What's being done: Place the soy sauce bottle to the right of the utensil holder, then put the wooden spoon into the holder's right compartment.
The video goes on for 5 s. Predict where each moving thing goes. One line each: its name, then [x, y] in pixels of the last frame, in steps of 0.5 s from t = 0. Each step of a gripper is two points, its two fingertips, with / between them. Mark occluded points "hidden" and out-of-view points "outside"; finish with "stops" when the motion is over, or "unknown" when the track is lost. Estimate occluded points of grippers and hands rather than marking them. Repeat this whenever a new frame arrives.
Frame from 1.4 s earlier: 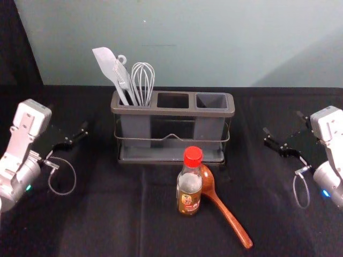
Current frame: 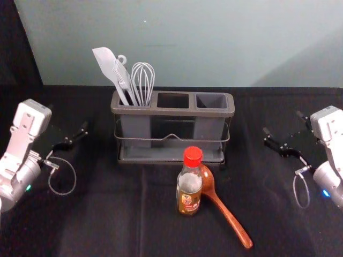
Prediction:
soy sauce bottle with red cap: [190, 182] [190, 182] [190, 182] [190, 182] [190, 182] [190, 182] [190, 182] [190, 182] [192, 178] [205, 167] [252, 160]
robot's right gripper: [268, 131]/[299, 115] [268, 131]/[299, 115] [271, 135]/[303, 119] [264, 159]/[299, 142] [229, 177]/[264, 156] [186, 177]/[220, 154] [171, 165]/[203, 142] [173, 158]/[198, 141] [181, 152]/[194, 144] [192, 138]/[206, 129] [247, 131]/[261, 124]

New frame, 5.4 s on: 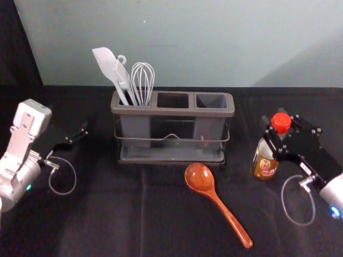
soy sauce bottle with red cap: [271, 148] [258, 135] [249, 128] [246, 127] [246, 126] [247, 126] stops
robot's right gripper: [266, 119]/[279, 113] [256, 107]/[268, 101] [245, 102]/[256, 96] [243, 99]/[254, 94] [246, 101]/[257, 96] [248, 103]/[268, 95] [251, 98]/[284, 85] [231, 121]/[264, 104] [205, 161]/[235, 141] [198, 172]/[226, 151] [197, 173]/[226, 152]

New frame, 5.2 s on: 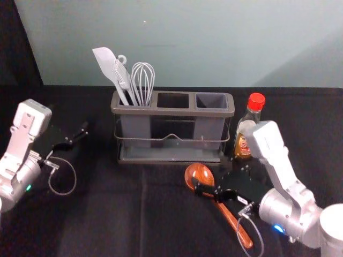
wooden spoon: [216, 200] [216, 200] [217, 200] [217, 200] [216, 200] [216, 200] [216, 200] [222, 189] [230, 175] [238, 161] [251, 130]
robot's right gripper: [195, 182]/[223, 161] [193, 197]/[220, 177] [188, 188]/[215, 171] [184, 187]/[212, 170] [187, 185]/[215, 169] [186, 185]/[213, 169] [184, 185]/[211, 169] [186, 183]/[209, 169] [191, 170]/[215, 155] [207, 139]/[235, 123] [223, 104]/[259, 85]

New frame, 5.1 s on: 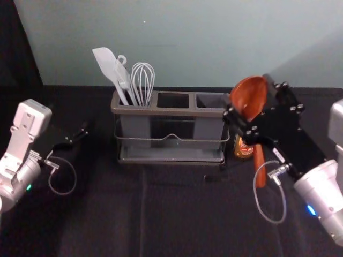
wooden spoon: [254, 123] [256, 121] [256, 121] [237, 77] [221, 46] [216, 45] [217, 66] [215, 86] [214, 98] [212, 103] [208, 111]
robot's right gripper: [228, 98]/[265, 79] [230, 96]/[269, 77] [230, 96]/[268, 77] [210, 51]/[247, 31] [195, 19]/outside [197, 17]/[232, 1] [203, 37]/[237, 24] [202, 57]/[235, 45] [202, 68]/[235, 57] [199, 70]/[237, 56] [208, 26]/[253, 11]

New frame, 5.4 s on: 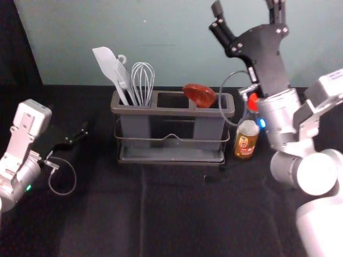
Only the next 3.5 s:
robot's right gripper: [220, 3]/outside outside [298, 45]/[342, 29] [293, 94]/[330, 80] [282, 111]/[316, 97] [278, 112]/[312, 99] stops

